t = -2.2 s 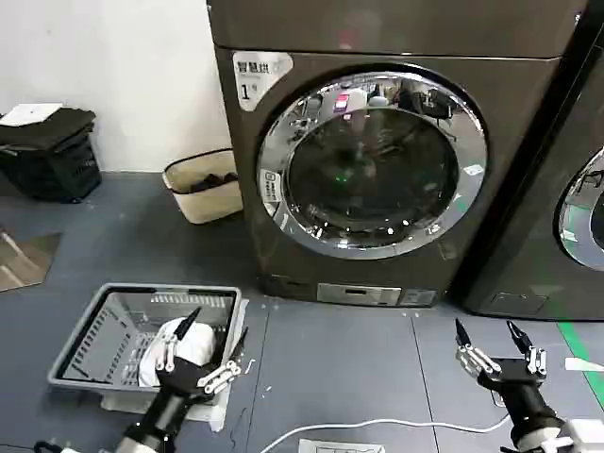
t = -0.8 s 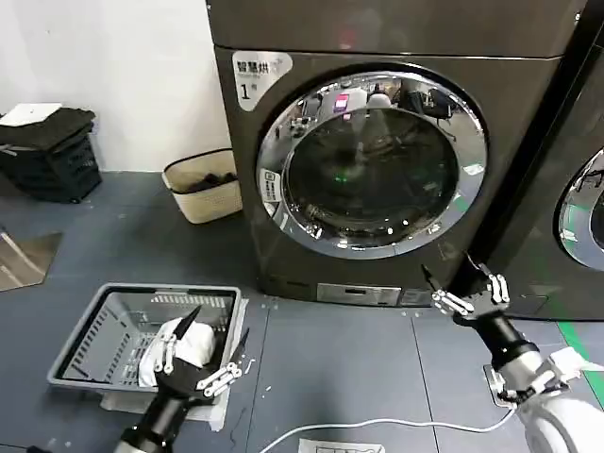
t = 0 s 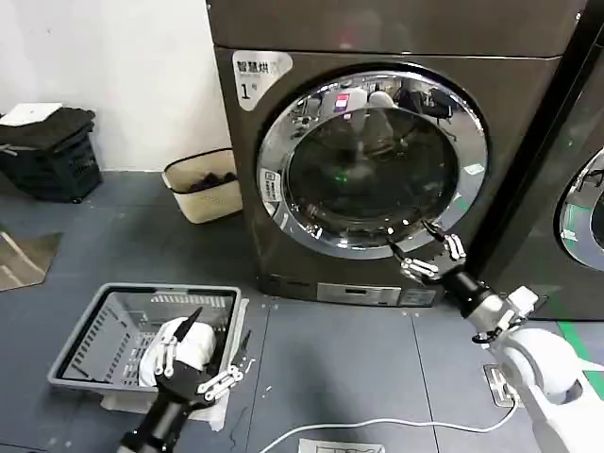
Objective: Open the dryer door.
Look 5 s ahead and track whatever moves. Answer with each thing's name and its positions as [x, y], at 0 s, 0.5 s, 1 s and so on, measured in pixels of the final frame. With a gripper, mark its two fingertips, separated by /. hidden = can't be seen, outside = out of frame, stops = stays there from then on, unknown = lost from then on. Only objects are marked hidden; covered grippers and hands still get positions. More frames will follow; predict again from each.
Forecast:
right gripper: [387, 239]/[422, 221] [368, 227]/[401, 209] [348, 218]/[378, 197] [331, 208]/[358, 187] [315, 201]/[341, 179] [300, 201]/[327, 179] [289, 201]/[315, 179] [279, 197]/[304, 176] [271, 195]/[296, 172] [266, 198]/[289, 174] [259, 210]/[282, 181]

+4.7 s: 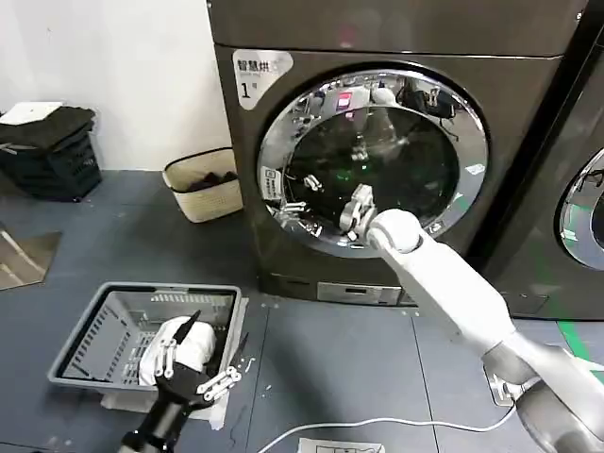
round chrome and glass dryer door: [373, 164] [370, 170] [367, 178] [370, 188] [375, 198] [379, 208] [389, 214] [393, 217] [405, 226] [420, 236] [435, 245]
left gripper: [199, 310]/[247, 333] [199, 310]/[247, 333] [188, 303]/[235, 324] [176, 277]/[221, 293] [181, 253]/[222, 272] [186, 230]/[223, 250] [206, 210]/[239, 230] [238, 205]/[272, 226] [279, 209]/[310, 236] [322, 215]/[348, 249] [364, 221]/[387, 263]
right gripper: [263, 200]/[286, 175] [257, 216]/[279, 186] [257, 242]/[272, 202] [270, 268]/[281, 222] [288, 296]/[298, 241] [307, 325]/[315, 260] [336, 327]/[342, 268] [378, 326]/[378, 270] outside outside outside

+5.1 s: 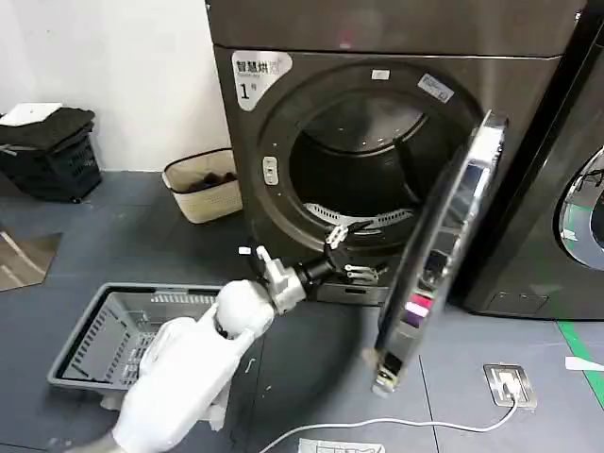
round chrome and glass dryer door: [438, 247] [483, 263] [528, 279] [555, 281] [570, 273] [575, 269] [578, 266] [580, 263] stops
left gripper: [373, 222]/[394, 265] [412, 222]/[432, 267] [451, 223]/[470, 268] [456, 217]/[475, 259] [439, 208]/[458, 241] [454, 207]/[470, 242] [478, 207]/[489, 246] [505, 211]/[515, 257] [534, 219]/[545, 273] [504, 228]/[517, 278] [385, 239]/[402, 267]

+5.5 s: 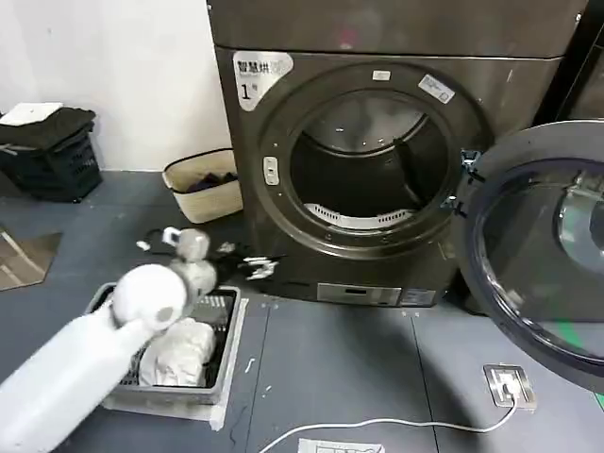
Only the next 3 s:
left gripper: [266, 249]/[287, 256] [197, 292]/[215, 280] [169, 320]/[195, 306] [155, 329]/[190, 313] [148, 329]/[183, 313] [141, 329]/[177, 313] [137, 328]/[173, 312]

